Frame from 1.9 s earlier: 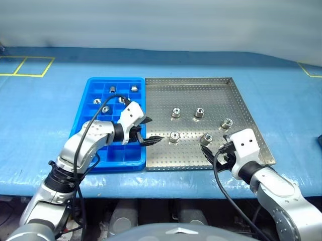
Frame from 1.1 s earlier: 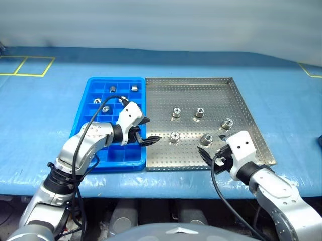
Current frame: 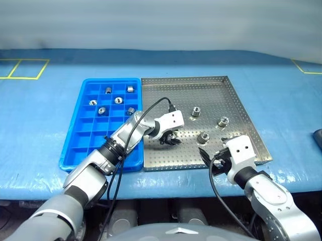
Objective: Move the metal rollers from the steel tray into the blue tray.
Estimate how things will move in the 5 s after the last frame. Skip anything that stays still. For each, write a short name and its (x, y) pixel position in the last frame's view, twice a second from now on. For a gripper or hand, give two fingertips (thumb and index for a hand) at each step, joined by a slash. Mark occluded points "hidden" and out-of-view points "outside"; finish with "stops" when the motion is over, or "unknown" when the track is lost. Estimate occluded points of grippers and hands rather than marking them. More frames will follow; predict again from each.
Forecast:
metal roller: (172, 136) (172, 129) (140, 99) (111, 105) hidden hidden (91, 121) (88, 124) (87, 124) (86, 124) hidden
metal roller: hidden hidden (175, 112) (182, 114) (183, 114) (182, 114) (178, 113) (175, 112) (172, 106) (169, 96) (134, 105)
metal roller: (203, 138) (204, 138) (204, 138) hidden (214, 141) hidden hidden (204, 138) hidden hidden (213, 141)
metal roller: (196, 112) (197, 112) (198, 112) (206, 115) (207, 115) (205, 115) (202, 113) (198, 112) (197, 112) (196, 112) (205, 114)
metal roller: (223, 122) (224, 122) (226, 123) (233, 127) (235, 128) (233, 127) (229, 125) (225, 122) (224, 122) (223, 122) (232, 126)
metal roller: hidden hidden hidden (243, 146) (245, 147) (243, 145) (239, 143) (236, 141) (235, 140) (234, 139) (242, 145)
left gripper: (178, 131)/(182, 142) (177, 125)/(180, 135) (140, 92)/(149, 97) (103, 103)/(113, 101) (101, 111)/(113, 110) (130, 101)/(147, 105) (158, 96)/(177, 104) (167, 103)/(183, 111) (167, 101)/(180, 107) (164, 94)/(178, 98) (128, 102)/(143, 108)
right gripper: (198, 147)/(221, 138) (198, 145)/(220, 136) (183, 137)/(204, 125) (164, 139)/(180, 122) (159, 145)/(174, 126) (167, 146)/(184, 129) (176, 147)/(194, 132) (179, 146)/(199, 132) (177, 144)/(196, 130) (171, 141)/(190, 125) (153, 142)/(166, 122)

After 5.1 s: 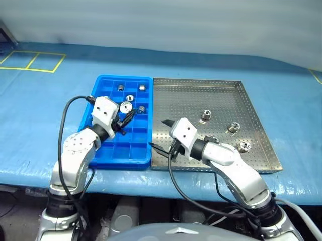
metal roller: hidden hidden (99, 118) (98, 119) (92, 122) (85, 125) (83, 126) (81, 127) (86, 125) (101, 119) (116, 114)
metal roller: (126, 108) (115, 124) (111, 129) (110, 132) hidden (100, 143) (99, 144) (97, 144) (101, 142) (114, 137) (127, 133)
metal roller: (213, 141) (216, 143) (215, 143) (215, 143) hidden (203, 137) (201, 137) (199, 134) (187, 109) (156, 117) (125, 125)
metal roller: (207, 115) (211, 116) (210, 116) (208, 116) (202, 114) (196, 112) (194, 111) (192, 110) (196, 112) (212, 118) (227, 124)
metal roller: (234, 128) (238, 130) (237, 129) (236, 129) (229, 125) (223, 122) (220, 120) (218, 120) (223, 122) (239, 132) (255, 142)
metal roller: (244, 147) (248, 149) (247, 148) (246, 147) (240, 143) (233, 139) (231, 138) (229, 137) (234, 139) (248, 151) (263, 163)
left gripper: (119, 105)/(135, 110) (108, 121)/(123, 125) (103, 125)/(119, 129) (117, 114)/(137, 123) (157, 104)/(175, 120) (186, 116)/(202, 135) (202, 130)/(210, 150) (198, 129)/(202, 139) (182, 106)/(193, 113) (151, 115)/(162, 121) (119, 123)/(131, 129)
right gripper: (149, 143)/(161, 121) (143, 148)/(155, 126) (145, 148)/(157, 127) (158, 148)/(172, 129) (184, 153)/(203, 139) (197, 158)/(220, 148) (203, 153)/(228, 146) (199, 150)/(224, 143) (178, 140)/(198, 126) (162, 145)/(179, 127) (147, 150)/(160, 128)

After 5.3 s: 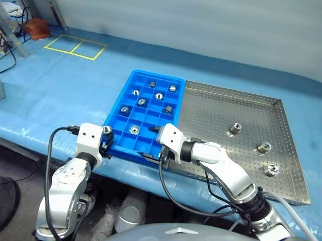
metal roller: (125, 110) (131, 109) (121, 111) (100, 118) (92, 122) (92, 122) (92, 122) (96, 120) (105, 116) stops
metal roller: (134, 130) (139, 129) hidden (105, 140) (105, 140) (99, 123) (179, 110) (237, 129) (235, 157) hidden hidden
metal roller: (107, 130) (114, 134) (107, 139) (90, 150) (82, 155) (82, 155) (82, 155) (86, 152) (93, 148) stops
metal roller: (236, 128) (243, 132) (233, 126) hidden (200, 112) (199, 113) hidden hidden (144, 99) (141, 106) (138, 114)
metal roller: (264, 148) (272, 153) (262, 146) hidden (230, 126) (230, 126) (230, 126) (234, 128) (244, 133) stops
metal roller: (272, 170) (278, 177) (269, 168) (249, 151) (240, 144) (241, 144) (241, 144) (244, 147) (253, 153) stops
left gripper: (100, 129)/(112, 133) (103, 122)/(124, 127) (128, 111)/(150, 120) (151, 110)/(171, 122) (156, 116)/(175, 129) (157, 120)/(176, 133) (159, 121)/(178, 134) (143, 118)/(162, 131) (119, 115)/(139, 127) (127, 115)/(147, 127) (135, 115)/(154, 127)
right gripper: (138, 153)/(148, 129) (141, 150)/(153, 127) (171, 122)/(191, 112) (196, 108)/(220, 107) (196, 106)/(216, 107) (192, 108)/(208, 108) (192, 113)/(205, 110) (171, 108)/(182, 103) (140, 104)/(150, 96) (156, 104)/(171, 97) (172, 104)/(191, 97)
human hand: outside outside outside (211, 42)/(199, 47) (150, 94)/(140, 94) (102, 122)/(94, 114) (181, 115)/(172, 107) (264, 149)/(253, 137) outside outside outside

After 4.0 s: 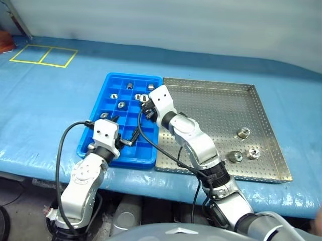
metal roller: (105, 116) (105, 116) (106, 116) (103, 117) (89, 123) (89, 123) (90, 123) (90, 123) (94, 121) (107, 116) (127, 110)
metal roller: (235, 157) hidden hidden hidden hidden hidden hidden hidden hidden (242, 160) (256, 173)
metal roller: (93, 148) (94, 147) (94, 147) (91, 149) (80, 157) (80, 157) (80, 157) (80, 157) (84, 154) hidden (116, 136)
metal roller: (144, 99) (141, 106) (138, 114) (132, 120) (119, 123) (119, 123) (119, 123) (119, 123) (123, 121) (136, 119) hidden
metal roller: (244, 133) (245, 133) (246, 134) (247, 134) hidden hidden hidden hidden (170, 99) (145, 104) (137, 115)
metal roller: (253, 153) (254, 154) (255, 154) (256, 155) hidden hidden (238, 142) (239, 142) (243, 145) (256, 155) (276, 174)
left gripper: (119, 115)/(139, 127) (127, 115)/(147, 127) (135, 115)/(154, 127) (143, 115)/(162, 128) (152, 116)/(171, 130) (151, 117)/(170, 130) (153, 122)/(171, 137) (151, 120)/(169, 134) (132, 116)/(151, 127) (105, 120)/(128, 128) (97, 123)/(121, 131)
right gripper: (140, 104)/(150, 96) (156, 104)/(171, 97) (172, 104)/(191, 97) (190, 104)/(214, 100) (215, 107)/(239, 109) (221, 112)/(240, 118) (218, 116)/(234, 121) (212, 105)/(227, 107) (173, 101)/(186, 95) (141, 108)/(151, 100) (132, 119)/(143, 111)

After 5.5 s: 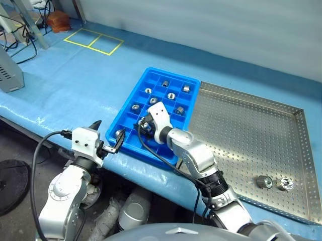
metal roller: (136, 108) (128, 109) (97, 120) (81, 127) (75, 130) (72, 133) (70, 134) (78, 129) (89, 123) (95, 120) (95, 120)
metal roller: (265, 182) (257, 174) hidden (213, 142) (210, 141) (207, 138) (210, 131) (189, 111) (153, 107) (137, 118) (137, 130)
metal roller: (120, 134) hidden (76, 159) (73, 162) (69, 166) (65, 169) (64, 170) (70, 165) hidden hidden hidden
metal roller: hidden (154, 117) (126, 122) (112, 125) (107, 127) (104, 128) (103, 129) hidden (124, 122) stops
metal roller: (140, 126) (135, 126) (108, 135) (94, 141) (90, 144) (86, 146) (85, 147) (91, 143) hidden hidden hidden
metal roller: (285, 184) (277, 175) hidden (228, 136) (225, 135) (221, 133) (220, 132) (227, 136) (238, 142) (243, 145) (243, 145)
left gripper: (101, 120)/(125, 129) (120, 111)/(140, 123) (161, 113)/(175, 131) (190, 117)/(200, 138) (206, 124)/(214, 144) (208, 130)/(212, 144) (208, 126)/(210, 136) (185, 108)/(190, 118) (147, 104)/(156, 114) (131, 117)/(140, 126) (130, 123)/(141, 136)
right gripper: (133, 125)/(149, 113) (153, 115)/(173, 106) (184, 126)/(207, 122) (205, 141)/(230, 139) (214, 149)/(240, 149) (217, 148)/(243, 149) (215, 145)/(240, 145) (194, 133)/(218, 129) (168, 126)/(189, 115) (156, 126)/(176, 114) (157, 128)/(177, 115)

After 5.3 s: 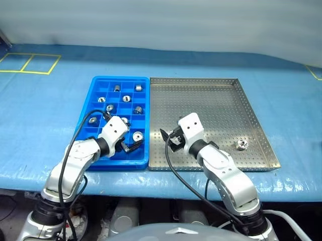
metal roller: (93, 121) (90, 123) (75, 131) (60, 141) (55, 144) (57, 143) (59, 141) (62, 140) (62, 139) (74, 132) (90, 123)
metal roller: (138, 137) (135, 137) (125, 140) (113, 145) (109, 147) (110, 146) (112, 146) (114, 145) (114, 144) (124, 141) (136, 137)
metal roller: hidden hidden (69, 166) (56, 179) (52, 183) (54, 182) (56, 179) (57, 178) (58, 177) hidden hidden
metal roller: (123, 122) hidden (100, 130) (93, 133) (89, 136) (90, 135) (93, 134) (95, 133) (95, 133) (106, 128) (120, 123)
metal roller: hidden hidden (83, 149) (77, 153) (72, 156) (74, 155) (76, 154) (78, 152) (78, 152) hidden hidden
metal roller: (242, 144) (239, 142) (217, 131) (189, 118) (170, 112) hidden hidden (174, 114) (175, 111) (162, 108) (141, 112)
left gripper: (131, 124)/(143, 141) (157, 107)/(170, 125) (187, 110)/(199, 129) (197, 118)/(209, 138) (200, 118)/(211, 139) (192, 109)/(206, 125) (176, 95)/(194, 104) (170, 105)/(184, 113) (172, 106)/(181, 114) (157, 105)/(169, 113) (134, 110)/(148, 117)
right gripper: (160, 129)/(180, 117) (186, 131)/(210, 125) (216, 141)/(241, 142) (227, 145)/(253, 148) (226, 142)/(252, 146) (220, 139)/(246, 142) (213, 137)/(238, 137) (207, 137)/(232, 137) (208, 137)/(232, 137) (190, 131)/(213, 127) (169, 125)/(190, 114)
human hand: outside outside (221, 141)/(211, 124) (190, 127)/(183, 115) (243, 144)/(242, 136) outside outside outside outside outside outside

